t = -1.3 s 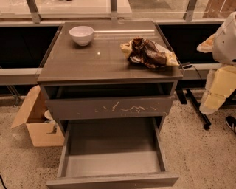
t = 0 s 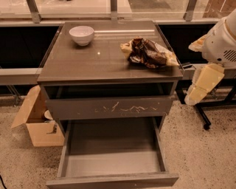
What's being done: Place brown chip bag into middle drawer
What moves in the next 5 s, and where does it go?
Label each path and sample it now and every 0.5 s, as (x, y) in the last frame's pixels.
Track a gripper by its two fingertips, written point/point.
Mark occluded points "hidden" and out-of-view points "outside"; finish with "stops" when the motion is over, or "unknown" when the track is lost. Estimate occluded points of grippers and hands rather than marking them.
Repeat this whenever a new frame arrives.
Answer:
brown chip bag: (149, 53) (149, 53) (149, 53) (149, 53) (149, 53) (149, 53) (150, 53) (151, 53) (147, 54) (145, 65) (149, 96)
robot gripper with yellow fingers: (189, 102)/(189, 47) (179, 87)/(183, 37) (169, 72)/(177, 27) (155, 66)/(167, 29) (146, 65)/(159, 34) (144, 63)/(153, 40) (147, 57)/(151, 45) (150, 52)/(151, 48) (149, 53)/(150, 49) (149, 63)/(150, 59) (154, 95)/(155, 90)

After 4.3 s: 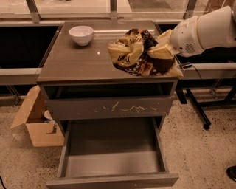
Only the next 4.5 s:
brown chip bag: (144, 54) (147, 86) (150, 106) (150, 119) (145, 129) (143, 129) (141, 131) (137, 135) (133, 145) (131, 154)
robot gripper with yellow fingers: (147, 53)/(149, 49) (152, 84)/(153, 80) (155, 104)/(155, 100) (154, 116)/(155, 112) (148, 127)/(149, 123) (147, 127)/(148, 123) (144, 129)/(145, 125) (140, 132)/(141, 128) (136, 137)/(140, 130) (133, 144)/(144, 127)

